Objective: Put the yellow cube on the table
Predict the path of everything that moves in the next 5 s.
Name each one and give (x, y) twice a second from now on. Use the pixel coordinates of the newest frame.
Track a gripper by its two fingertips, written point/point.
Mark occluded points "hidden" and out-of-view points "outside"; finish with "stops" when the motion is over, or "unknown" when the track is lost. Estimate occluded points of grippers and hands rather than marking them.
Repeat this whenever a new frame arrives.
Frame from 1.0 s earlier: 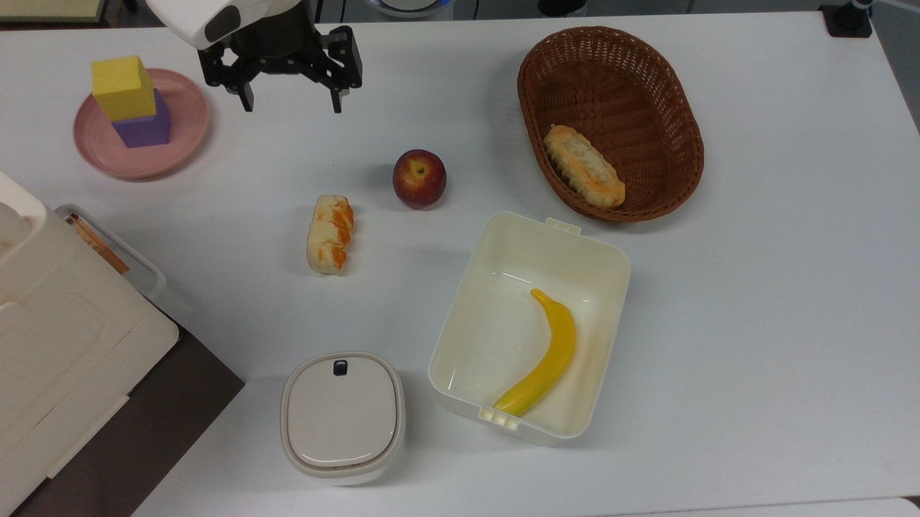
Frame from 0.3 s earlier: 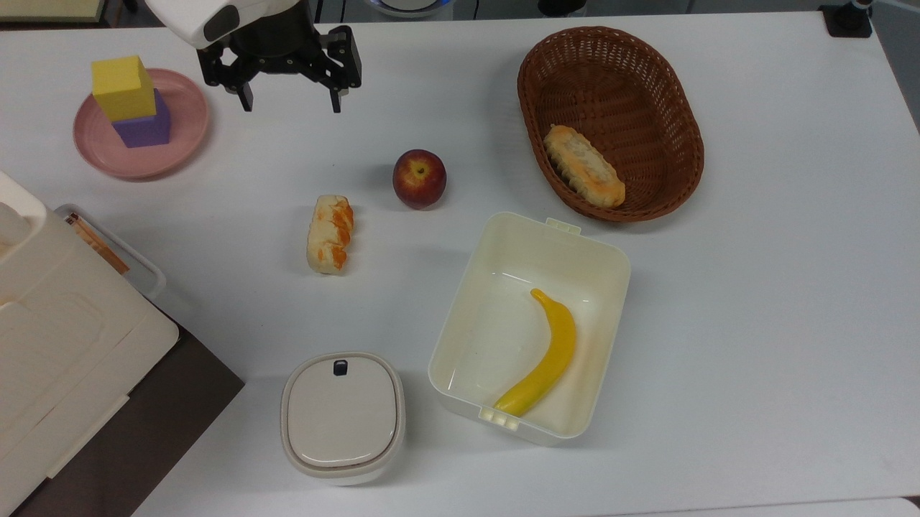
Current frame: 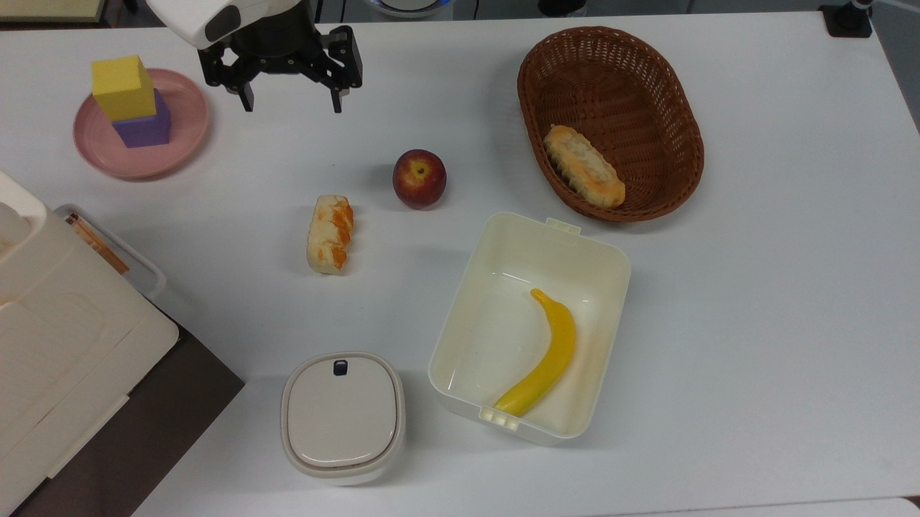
gripper: (254, 104)/(334, 106) (254, 104)/(334, 105) (252, 104)/(333, 105) (251, 103)/(331, 105) (251, 103)/(331, 105) (245, 101)/(326, 104) (169, 78)/(248, 82) (81, 42)/(158, 42) (64, 49)/(136, 47) (77, 69)/(142, 61) (86, 75)/(144, 66)

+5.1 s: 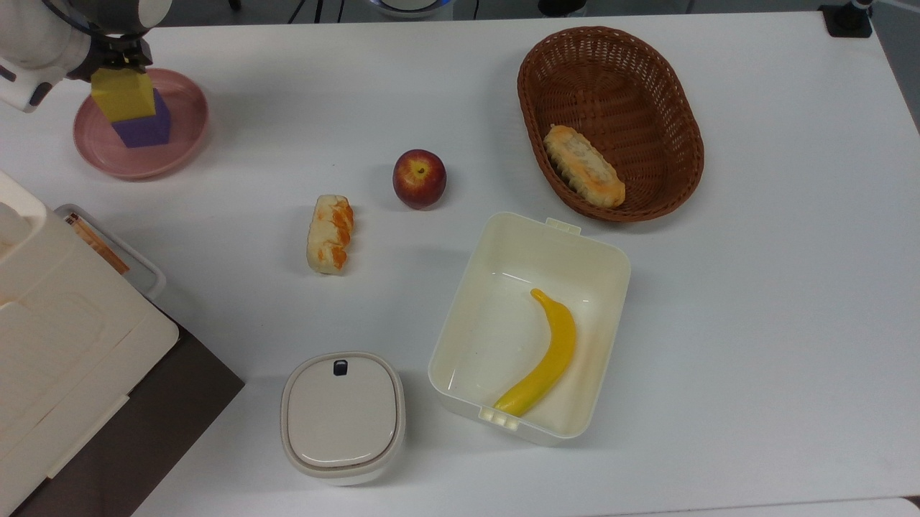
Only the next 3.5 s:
yellow cube: (124, 88) (114, 88) (170, 113) (271, 142) (336, 151) stops
gripper: (89, 75)/(141, 67) (88, 70)/(126, 65) (143, 94)/(177, 88) (233, 118)/(272, 106) (263, 118)/(328, 97) (252, 92)/(326, 79) (259, 110)/(338, 113) (257, 114)/(337, 118)

